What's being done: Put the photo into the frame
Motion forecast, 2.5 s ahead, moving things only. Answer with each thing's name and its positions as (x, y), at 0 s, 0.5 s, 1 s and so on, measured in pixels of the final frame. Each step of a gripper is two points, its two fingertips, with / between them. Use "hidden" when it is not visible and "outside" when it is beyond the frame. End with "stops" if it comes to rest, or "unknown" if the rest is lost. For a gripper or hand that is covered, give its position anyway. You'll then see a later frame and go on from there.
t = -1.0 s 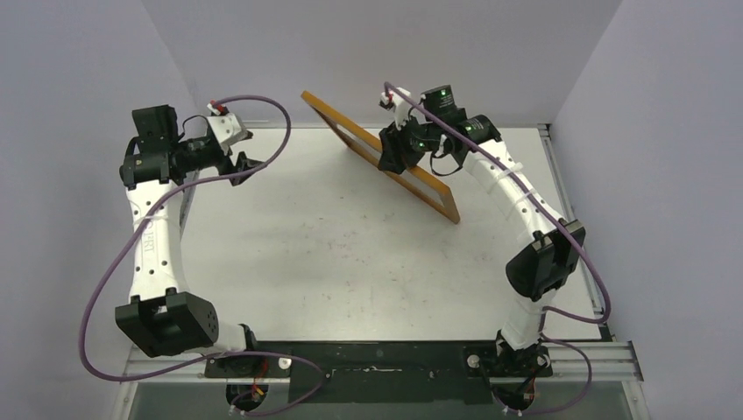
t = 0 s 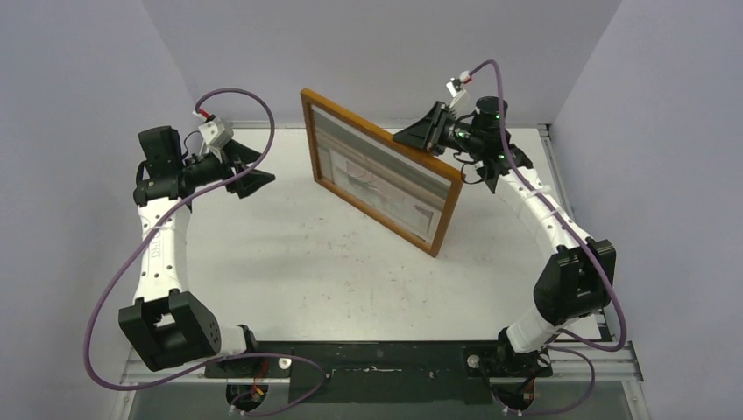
wooden picture frame with photo: (380, 174) (405, 164) (383, 215) stops
robot's left gripper: (263, 155)/(274, 173) (265, 155)/(275, 171) (278, 170)/(287, 183) (268, 206)/(279, 216) (261, 215)/(287, 218) (252, 227)/(282, 227)
robot's right gripper: (393, 139)/(395, 140) (429, 119)/(432, 121) (434, 188)/(436, 191) (436, 193)/(445, 201) (473, 194)/(502, 202) (493, 215)/(524, 226)

